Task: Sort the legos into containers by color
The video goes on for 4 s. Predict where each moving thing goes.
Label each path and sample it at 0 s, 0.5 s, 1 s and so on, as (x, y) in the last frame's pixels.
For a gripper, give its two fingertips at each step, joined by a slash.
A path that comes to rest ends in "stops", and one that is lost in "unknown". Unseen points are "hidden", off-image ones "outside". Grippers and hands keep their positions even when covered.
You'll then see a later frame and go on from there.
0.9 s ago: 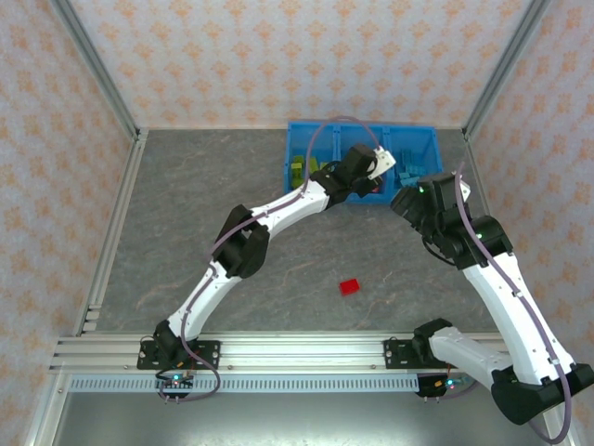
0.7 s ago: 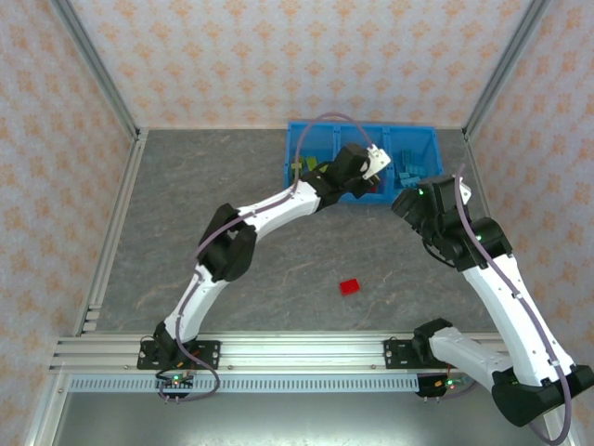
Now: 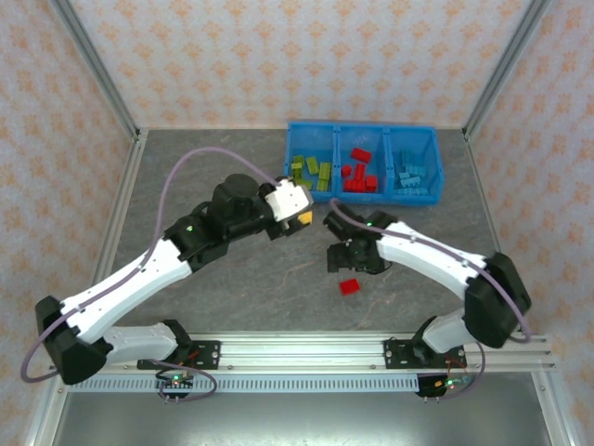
red lego brick: (349, 287) (349, 287) hidden hidden (360, 154) stops
robot's left gripper: (298, 187)/(310, 211) (284, 241)/(284, 279) (286, 254)/(281, 292) (296, 228)/(303, 267) (301, 206)/(322, 236) (266, 191)/(297, 214) (182, 203)/(218, 208) (174, 205)/(208, 204) (181, 210)/(213, 209)
robot's right gripper: (338, 265)/(369, 264) (337, 288)/(361, 283) (342, 283)/(357, 280) (365, 181)/(380, 184) (356, 145)/(372, 149) (366, 142)/(385, 146) (405, 191)/(437, 199) (411, 209)/(443, 219) (411, 205)/(441, 216)

